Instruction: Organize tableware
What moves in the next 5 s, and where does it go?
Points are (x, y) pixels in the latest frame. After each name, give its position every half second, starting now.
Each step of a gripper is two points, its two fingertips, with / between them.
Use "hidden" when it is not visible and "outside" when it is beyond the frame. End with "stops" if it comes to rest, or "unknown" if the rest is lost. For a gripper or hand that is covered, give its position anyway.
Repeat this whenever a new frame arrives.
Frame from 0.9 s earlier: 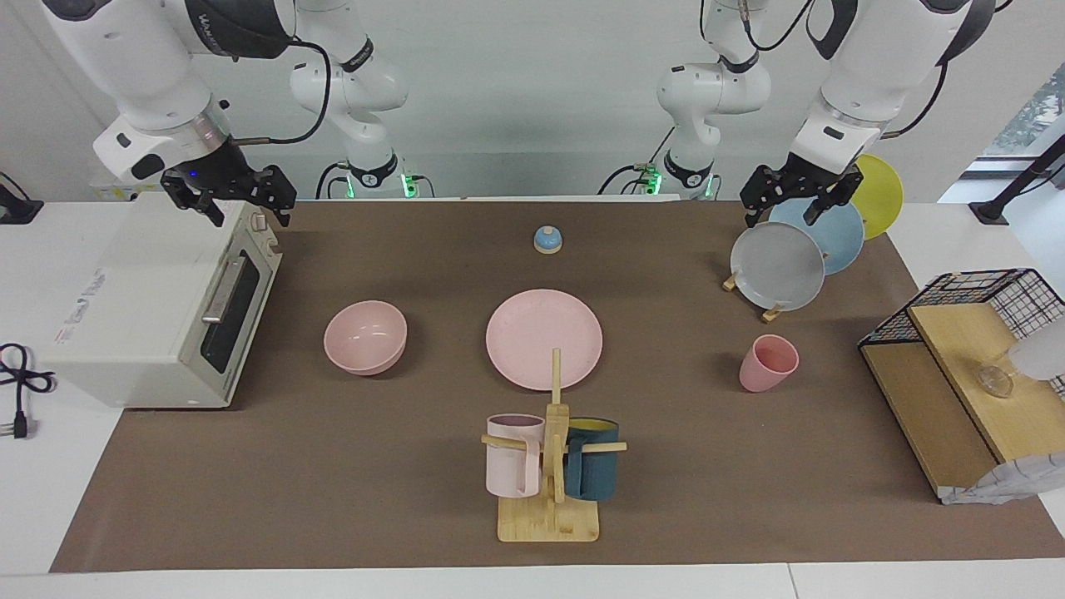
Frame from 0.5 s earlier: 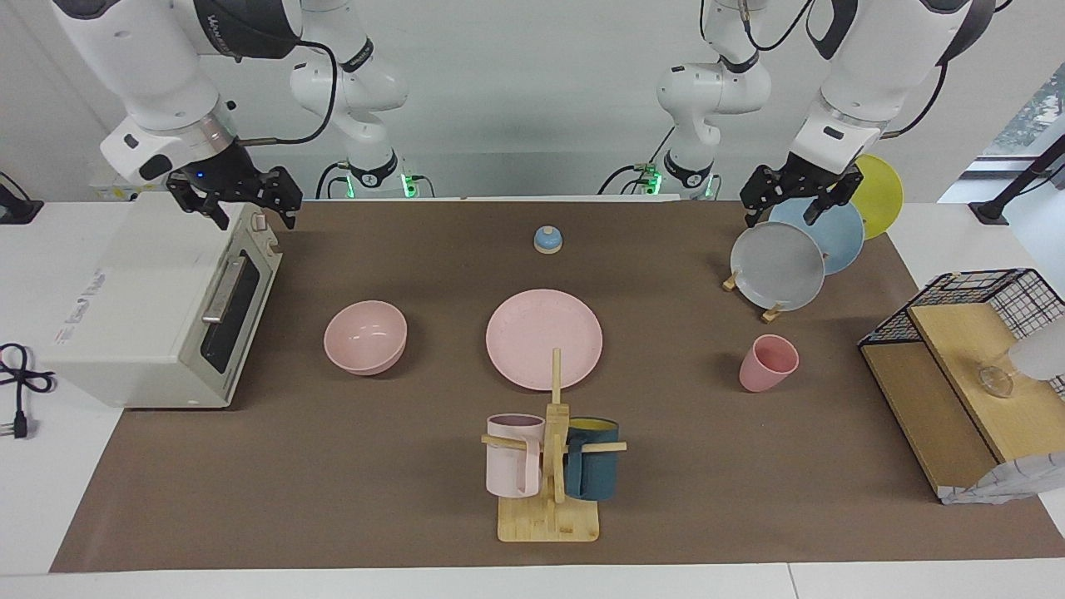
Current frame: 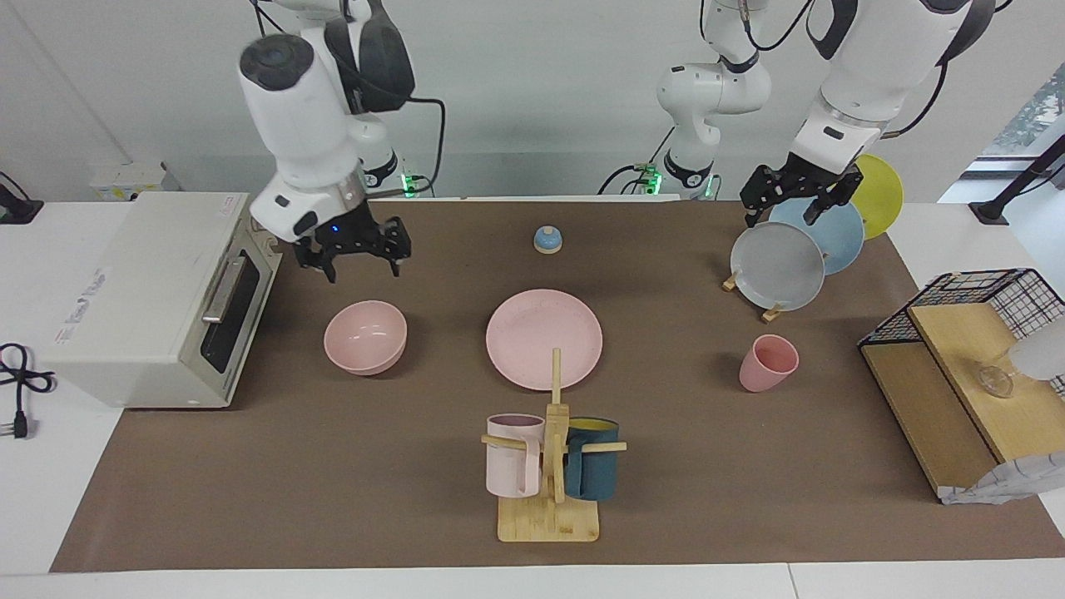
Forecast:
pink bowl: (364, 338) (364, 338) (364, 338) (375, 334) (472, 312) (549, 317) (548, 324) stops
pink cup: (767, 363) (767, 363) (767, 363) (767, 363) (767, 363) (767, 363) (767, 363) (775, 354) (799, 299) (748, 257) (656, 250)
robot's left gripper: (753, 224)/(807, 221) (758, 227)/(812, 224) (755, 296)/(806, 291) (755, 357)/(803, 354) (741, 359)/(788, 357) (732, 359)/(777, 358) (746, 361)/(750, 361) (773, 325)/(775, 325) (774, 279)/(777, 279) (725, 248)/(728, 248) (620, 238)/(622, 238)
robot's right gripper: (339, 281)/(397, 276) (388, 331)/(437, 326) (393, 341)/(425, 334) (409, 329)/(411, 329) (506, 306)/(508, 305) (587, 313)/(589, 313) (585, 321)/(587, 321) (569, 322)/(588, 321) (430, 298)/(487, 294) (321, 263)/(383, 260) (259, 244)/(319, 243)

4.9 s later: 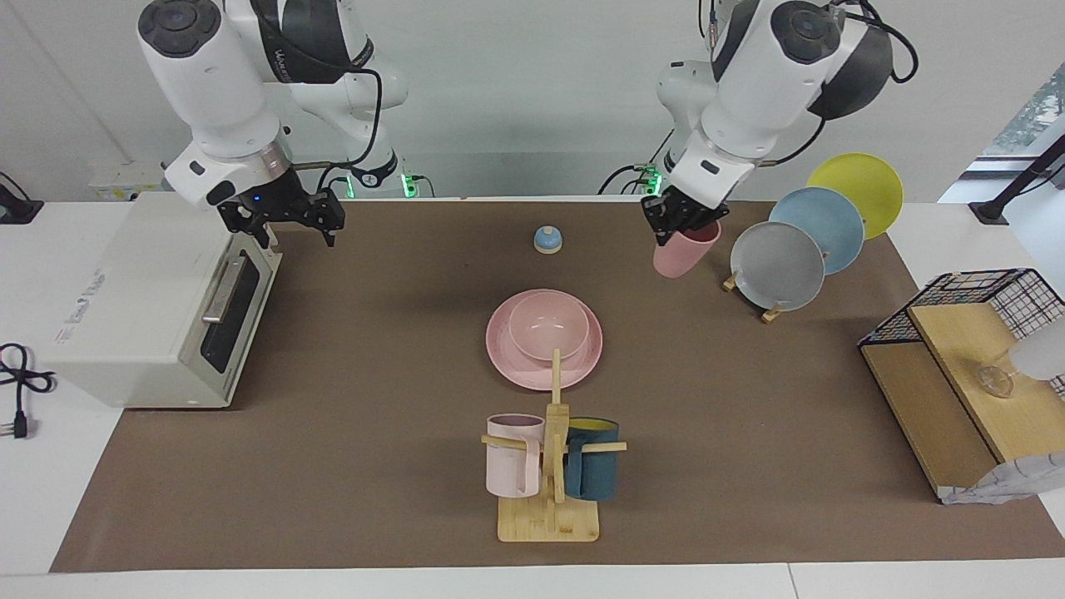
pink cup: (686, 248) (573, 256) (551, 296) (551, 309) (550, 316) stops
robot's left gripper: (648, 241)/(651, 241) (540, 259)/(542, 258) (526, 300)/(529, 299) (527, 316)/(529, 315) (528, 323)/(532, 322) (526, 325)/(562, 314) (662, 259)/(712, 245) (758, 232)/(812, 224) (748, 233)/(802, 226) (745, 222)/(798, 216) (745, 215)/(800, 212)
robot's right gripper: (267, 243)/(327, 242) (240, 250)/(299, 248) (237, 250)/(296, 249) (219, 249)/(278, 249) (217, 249)/(277, 247) (210, 234)/(271, 233) stops

